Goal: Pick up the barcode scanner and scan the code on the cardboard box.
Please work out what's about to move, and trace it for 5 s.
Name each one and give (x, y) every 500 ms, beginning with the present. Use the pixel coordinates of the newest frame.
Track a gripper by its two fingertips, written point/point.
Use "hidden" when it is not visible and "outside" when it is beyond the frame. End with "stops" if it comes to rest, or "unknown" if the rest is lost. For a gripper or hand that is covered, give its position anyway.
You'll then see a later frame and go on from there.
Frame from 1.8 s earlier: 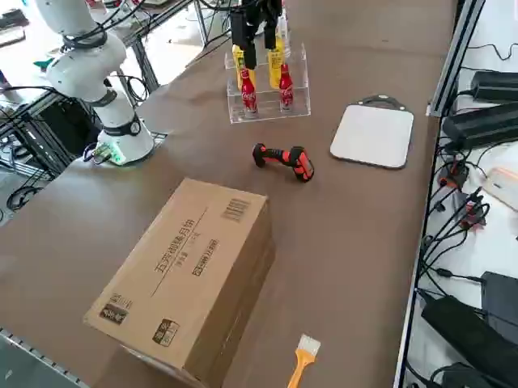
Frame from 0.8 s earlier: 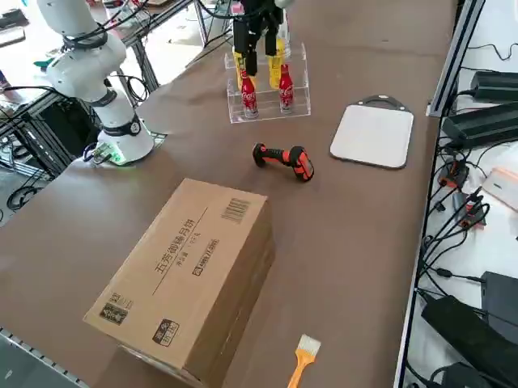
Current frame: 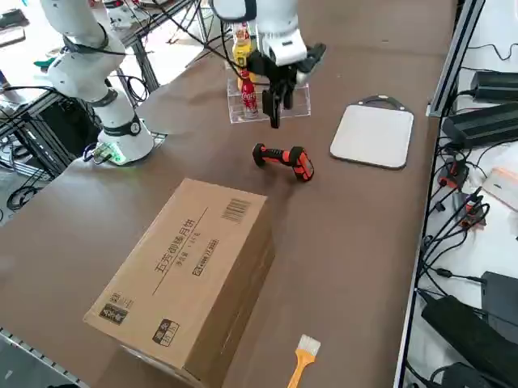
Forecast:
red and black barcode scanner: (284, 161) (284, 161) (284, 161) (284, 161) (284, 161) (284, 161) (287, 151) (291, 133) (256, 141) (220, 149) (185, 158)
black two-finger gripper: (275, 128)/(288, 108) (272, 142)/(284, 123) (269, 155)/(280, 138) (266, 166)/(277, 150) (267, 166)/(275, 153) (268, 167)/(274, 156) (269, 158)/(274, 148) (271, 141)/(277, 129) (233, 150)/(240, 137) (194, 158)/(202, 144) (155, 167)/(165, 152)

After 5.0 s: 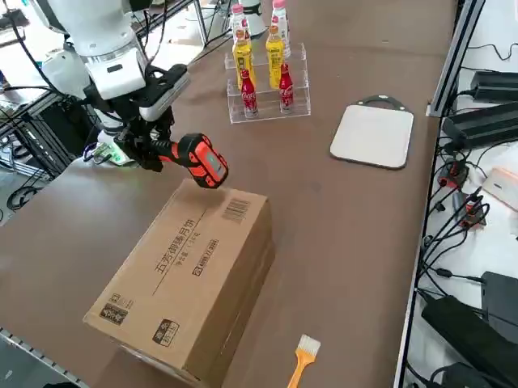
red and black barcode scanner: (185, 158) (190, 163) (195, 169) (201, 175) (201, 179) (211, 166) (232, 135) (245, 146) (258, 157) (271, 168) (270, 175)
black two-finger gripper: (155, 167)/(165, 152) (160, 174)/(170, 158) (165, 180)/(174, 163) (170, 186)/(179, 169) (171, 190)/(180, 174) (182, 177)/(191, 161) (203, 147)/(211, 132) (220, 157)/(227, 143) (236, 166)/(243, 153) (253, 175)/(258, 164) (252, 180)/(257, 169)

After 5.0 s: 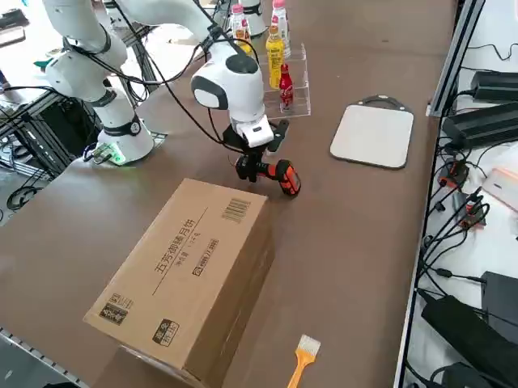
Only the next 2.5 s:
black two-finger gripper: (252, 180)/(257, 169) (254, 180)/(264, 163) (253, 161)/(266, 142) (246, 125)/(262, 105) (240, 88)/(258, 68) (237, 70)/(256, 50)

